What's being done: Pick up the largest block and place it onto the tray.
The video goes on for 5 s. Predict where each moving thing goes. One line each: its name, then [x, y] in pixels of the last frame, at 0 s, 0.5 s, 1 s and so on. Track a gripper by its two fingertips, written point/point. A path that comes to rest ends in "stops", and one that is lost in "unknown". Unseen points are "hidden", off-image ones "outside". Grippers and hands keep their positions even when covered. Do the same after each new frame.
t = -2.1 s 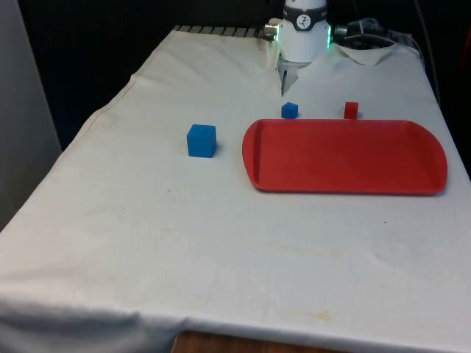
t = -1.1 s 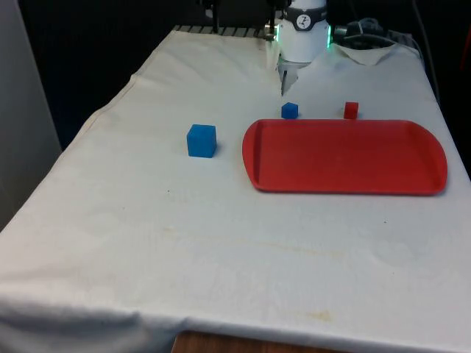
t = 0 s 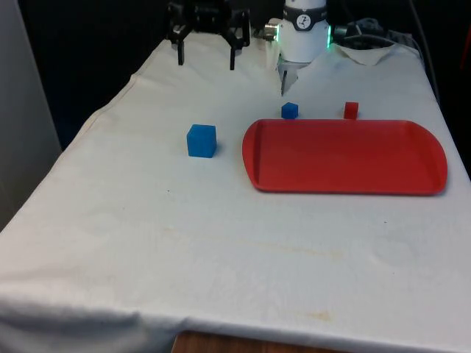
black two-finger gripper: [181, 65]/[232, 70] [177, 79]/[226, 86] [180, 93]/[228, 99] [180, 104]/[226, 110] [181, 114]/[227, 119] [184, 126]/[229, 130] [178, 131]/[222, 136] [176, 136]/[217, 141] [182, 142]/[210, 146] [183, 141]/[210, 145] [183, 135]/[212, 138]

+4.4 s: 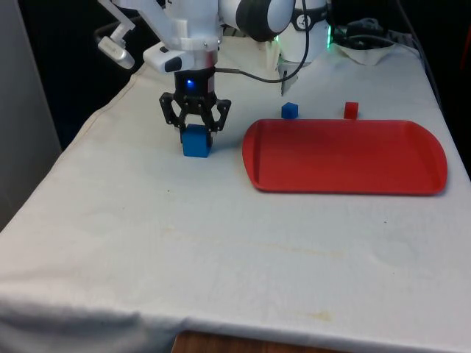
large blue cube: [197, 140] [199, 136] [199, 124] [212, 119] [233, 119] [258, 123] [283, 129] [312, 137] [325, 146] stops
black two-finger gripper: [182, 142]/[210, 146] [184, 137]/[212, 141] [184, 126]/[213, 130] [196, 121]/[226, 124] [217, 121]/[248, 124] [243, 125]/[273, 128] [269, 132]/[299, 134] [297, 140]/[327, 141] [310, 149]/[339, 149] [306, 147]/[346, 148] [304, 143]/[352, 144]

